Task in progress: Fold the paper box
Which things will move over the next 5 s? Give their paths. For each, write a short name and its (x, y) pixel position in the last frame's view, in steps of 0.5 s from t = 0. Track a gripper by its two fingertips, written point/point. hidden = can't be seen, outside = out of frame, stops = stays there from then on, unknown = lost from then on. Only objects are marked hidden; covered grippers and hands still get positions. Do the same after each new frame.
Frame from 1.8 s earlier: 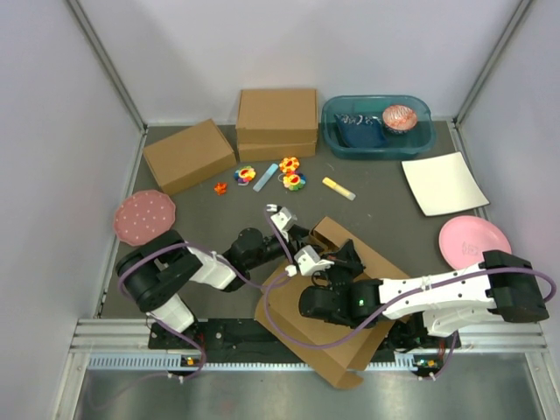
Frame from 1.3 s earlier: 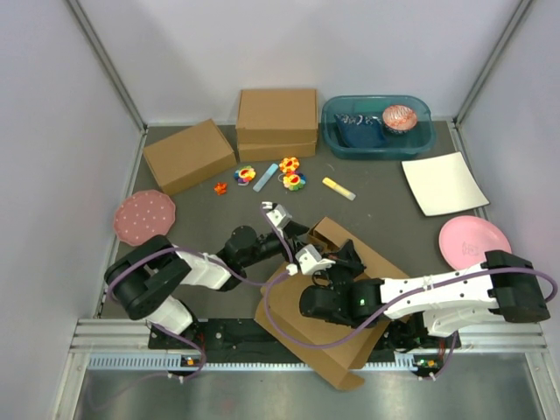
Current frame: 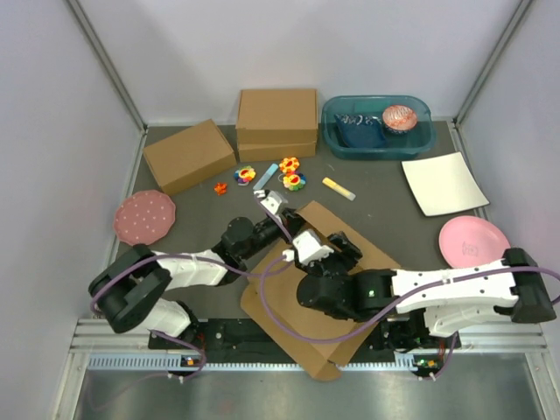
brown cardboard folding box: (318, 287) (314, 270) (314, 260) (314, 257) (321, 260) (322, 267) (318, 270) (318, 270) (318, 270) (314, 272) (313, 272)
robot's left gripper: (310, 211)/(310, 211) (277, 203)/(277, 203) (268, 201)/(268, 201) (264, 202)/(264, 202) (271, 200)/(271, 200) (269, 208)/(269, 208) stops
robot's right gripper: (322, 245)/(340, 232) (331, 230)/(357, 218) (338, 227)/(364, 220) (372, 207)/(395, 210) (366, 228)/(388, 231) (367, 250)/(386, 256) (365, 248)/(373, 251) (354, 245)/(361, 246) (337, 253)/(346, 252) (347, 221)/(369, 220) (387, 232)/(410, 239)

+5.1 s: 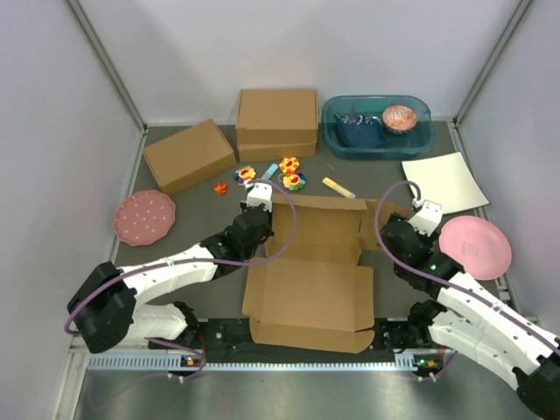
robot's right gripper: (391, 231)/(414, 240) (388, 234)/(394, 236) (382, 235)/(382, 235) (363, 238)/(363, 238) (344, 242)/(360, 241) (360, 223)/(381, 221) (384, 224)/(402, 230) (355, 231)/(374, 231) (356, 234)/(370, 234) (366, 230)/(368, 230) (367, 225)/(367, 225)

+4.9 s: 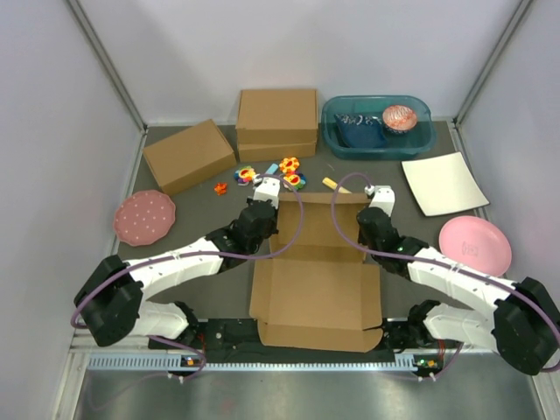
brown cardboard folding box: (318, 271) (315, 265) (310, 250) (309, 248) (311, 246) stops
robot's left gripper: (272, 209)/(272, 209) (270, 209)/(270, 209) (261, 191)/(263, 192) (258, 198)/(259, 198) (256, 197)/(257, 197) (261, 195)/(262, 195) (260, 196)/(274, 199) (260, 200)/(284, 215) (242, 168)/(266, 173) (262, 192)/(273, 186) (264, 190)/(269, 188)
robot's right gripper: (367, 225)/(367, 225) (366, 227)/(366, 227) (359, 204)/(359, 204) (349, 211)/(363, 211) (364, 209)/(388, 211) (354, 182)/(375, 189) (344, 183)/(362, 188) stops

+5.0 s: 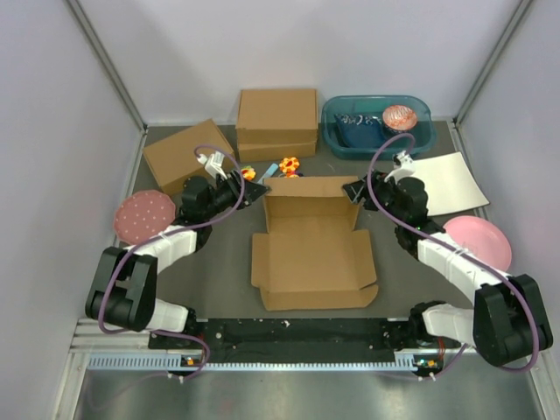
brown cardboard folding box: (313, 244) (312, 242) (312, 243) (312, 244) (313, 245) (314, 246) (314, 244) (314, 244) (314, 244) (314, 244) (291, 232)
robot's left gripper: (264, 190)/(269, 187) (266, 186)/(271, 185) (266, 187)/(272, 185) (268, 192)/(273, 191) (267, 193)/(273, 192) (265, 196)/(276, 193) (248, 184)/(265, 180) (209, 212)/(228, 206) (198, 230)/(218, 222) (194, 232)/(215, 223) (191, 228)/(212, 219)
robot's right gripper: (346, 186)/(359, 189) (348, 187)/(363, 191) (353, 188)/(362, 191) (358, 196)/(365, 200) (358, 197)/(366, 202) (362, 198)/(379, 208) (370, 181)/(395, 188) (318, 212)/(340, 190) (314, 212)/(324, 189) (325, 191)/(327, 186) (325, 170)/(325, 170)

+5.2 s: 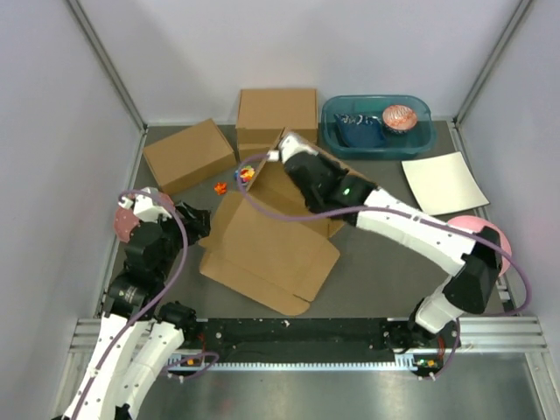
brown cardboard folding box: (280, 228) (290, 160) (274, 175) (260, 186) (248, 196) stops
yellow highlighter: hidden hidden hidden hidden (339, 188) (339, 188) (339, 188) (337, 190) (341, 197) (310, 214) (279, 229)
robot's left gripper: (186, 219)/(208, 210) (158, 187)/(182, 177) (178, 202)/(200, 192) (184, 210)/(205, 201) (183, 211)/(205, 202) (193, 217)/(214, 210) (194, 217)/(215, 210) (198, 220)/(218, 213) (199, 223)/(219, 216) (194, 224)/(215, 217) (189, 227)/(211, 220)
robot's right gripper: (338, 162)/(338, 162) (375, 190)/(375, 190) (348, 245)/(348, 245) (287, 247)/(288, 248) (291, 236)/(311, 250) (352, 195)/(375, 197) (331, 189)/(349, 183) (333, 189)/(342, 186) (339, 197)/(340, 196) (293, 199)/(295, 198) (276, 231)/(288, 225)

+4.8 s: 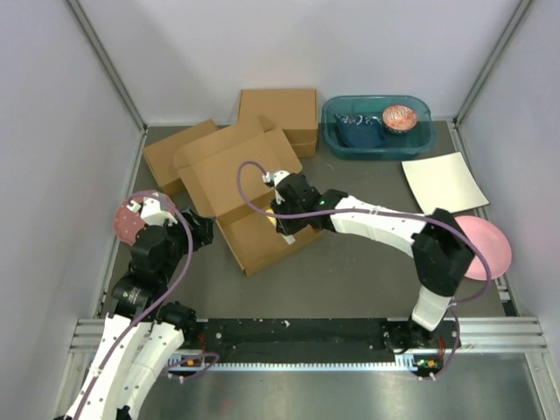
brown cardboard folding box: (248, 196) (248, 196) (248, 196) (252, 200) (257, 205) (270, 227) (274, 232) (275, 232) (275, 232) (278, 230) (287, 220)
yellow highlighter: (280, 227) (278, 231) (277, 233) (281, 237) (286, 242) (293, 270) stops
robot's left gripper: (189, 226)/(211, 219) (189, 227)/(211, 220) (194, 232)/(215, 225) (195, 233)/(216, 225) (200, 234)/(221, 227) (201, 233)/(222, 225) (188, 224)/(215, 212) (195, 222)/(220, 209) (207, 227)/(228, 214) (224, 214)/(228, 212) (246, 188)/(247, 188)
robot's right gripper: (281, 228)/(283, 226) (280, 216)/(297, 208) (308, 195)/(325, 190) (306, 205)/(317, 202) (323, 230)/(325, 229) (334, 266)/(336, 266) (326, 244)/(347, 240) (325, 185)/(344, 185) (311, 179)/(328, 177) (316, 185)/(318, 185) (345, 187)/(345, 187)

